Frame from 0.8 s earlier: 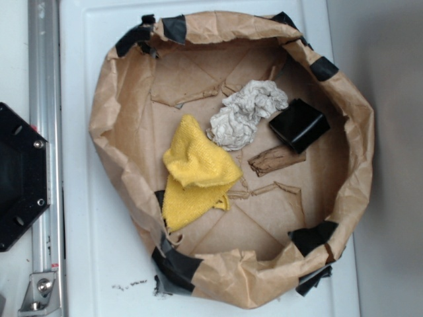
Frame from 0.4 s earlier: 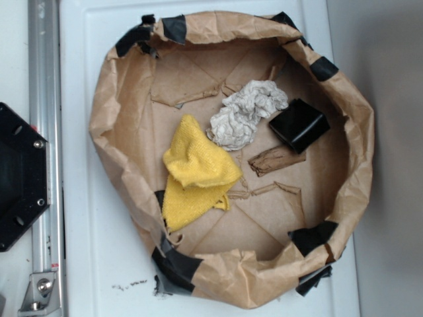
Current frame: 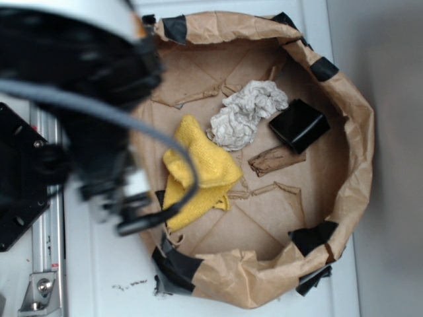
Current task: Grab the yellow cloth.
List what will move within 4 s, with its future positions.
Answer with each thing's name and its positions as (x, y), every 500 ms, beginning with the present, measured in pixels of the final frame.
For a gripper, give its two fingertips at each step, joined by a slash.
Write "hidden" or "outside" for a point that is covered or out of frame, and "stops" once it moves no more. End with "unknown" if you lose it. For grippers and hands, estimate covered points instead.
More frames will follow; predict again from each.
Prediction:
yellow cloth: (197, 173) (198, 174) (202, 178) (205, 180) (206, 179) (206, 178) (205, 178) (204, 176) (205, 174)
robot's right gripper: (108, 79)/(137, 163) (193, 123)/(217, 181) (182, 173)/(195, 224) (196, 153)/(199, 176) (194, 145)/(198, 169) (213, 121)/(225, 177) (211, 135)/(222, 184) (210, 153)/(216, 179) (219, 157)/(219, 175)

